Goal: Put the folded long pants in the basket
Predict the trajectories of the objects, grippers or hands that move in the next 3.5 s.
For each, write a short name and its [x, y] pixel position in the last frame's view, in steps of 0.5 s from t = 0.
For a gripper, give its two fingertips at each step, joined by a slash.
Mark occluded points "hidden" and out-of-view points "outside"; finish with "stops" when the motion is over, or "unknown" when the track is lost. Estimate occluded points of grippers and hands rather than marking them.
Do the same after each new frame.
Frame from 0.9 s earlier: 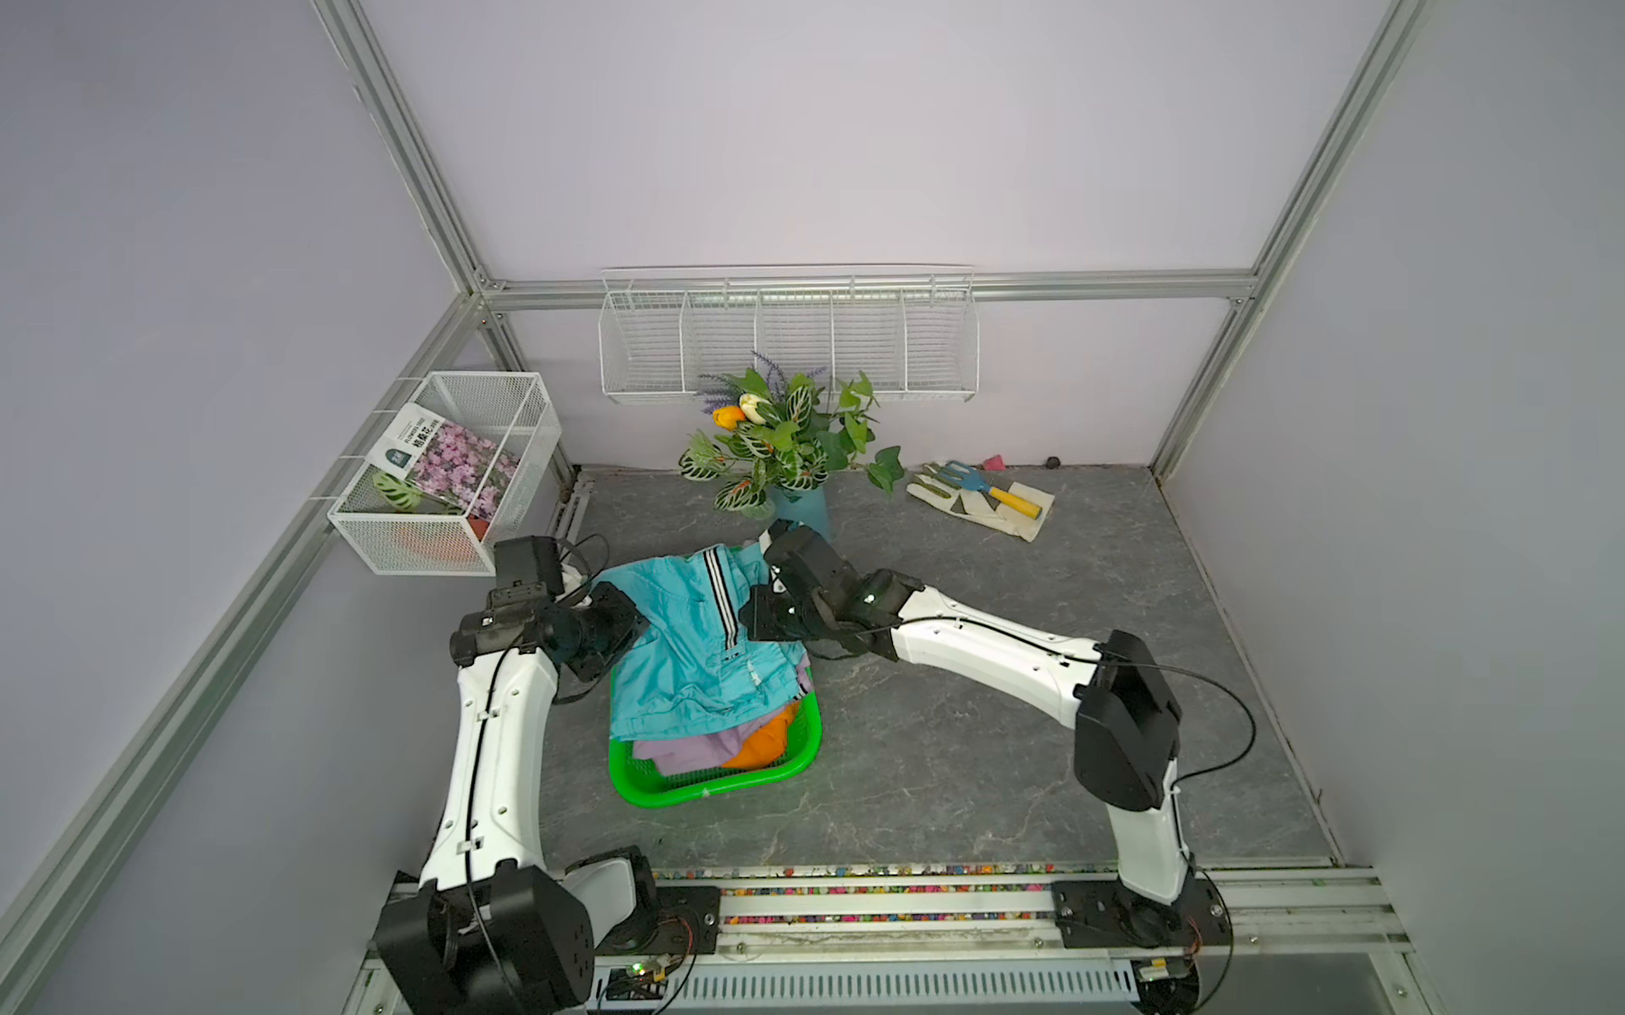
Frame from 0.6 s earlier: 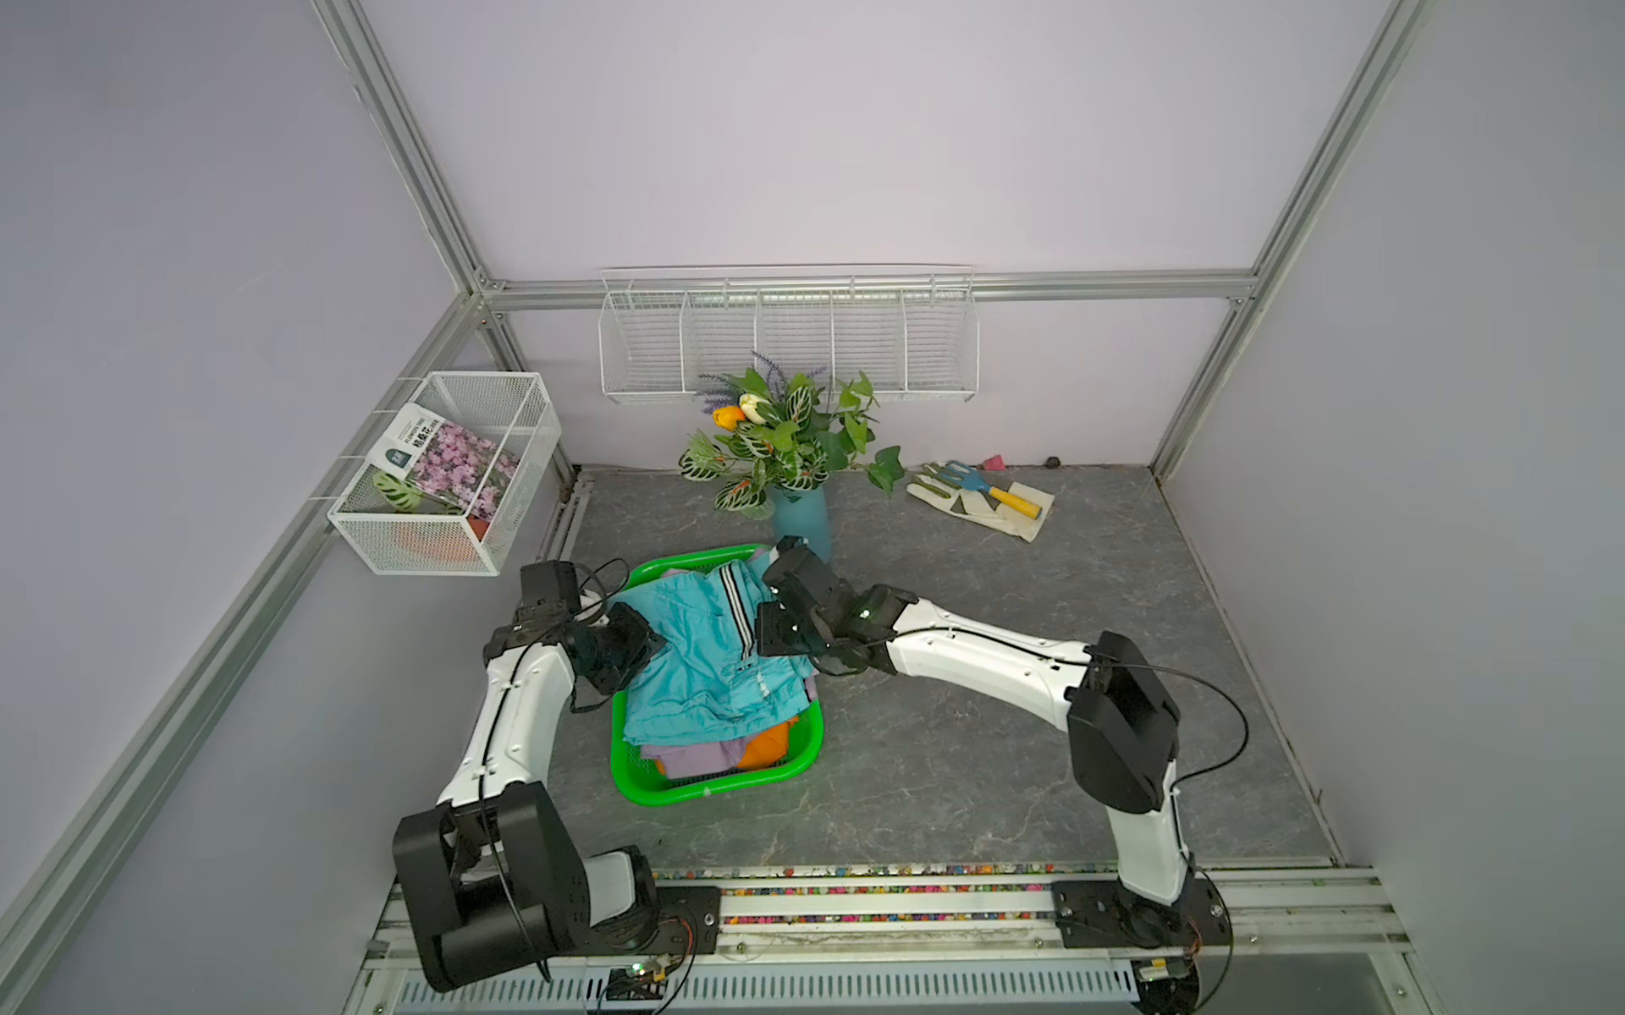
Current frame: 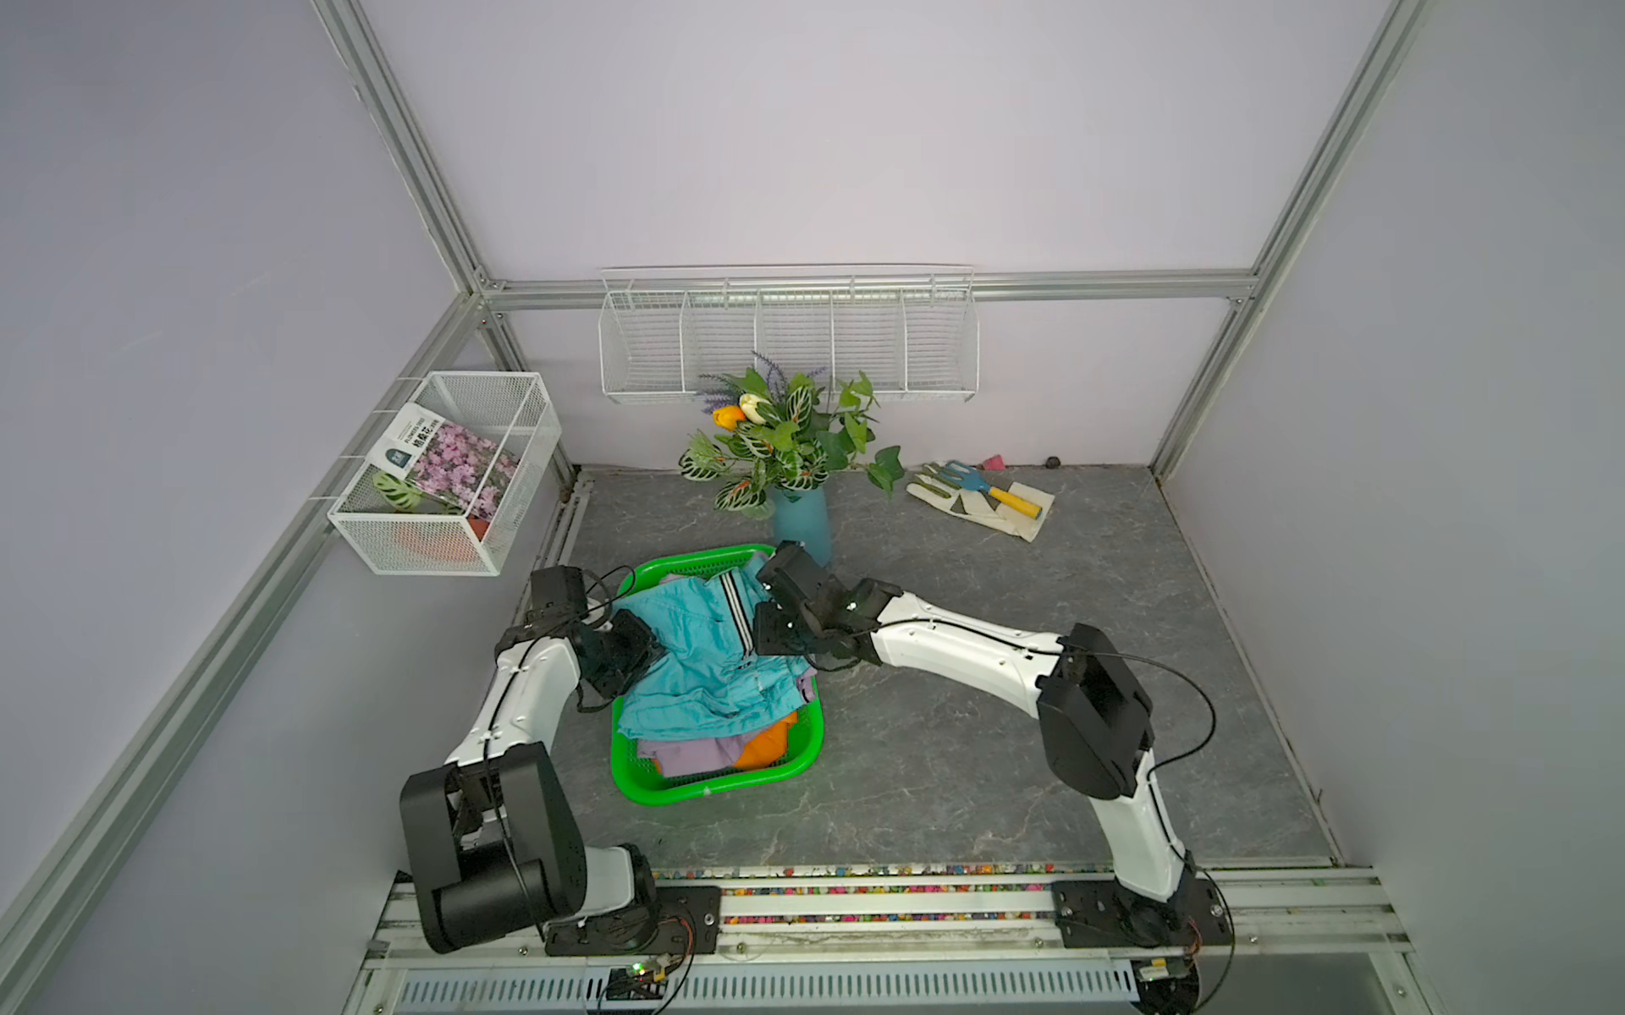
robot's left gripper: [658, 657]/[661, 653] [629, 643]/[653, 614] [576, 574]/[610, 545] [586, 586]/[626, 572] [608, 587]/[648, 584] [632, 568]/[669, 570] [620, 594]/[661, 591] [615, 585]/[678, 582]
robot's right gripper: [760, 633]/[766, 633] [754, 627]/[779, 626] [799, 571]/[835, 569] [1007, 562]/[1058, 563] [1067, 573]/[1117, 579] [1053, 614]/[1108, 616] stops

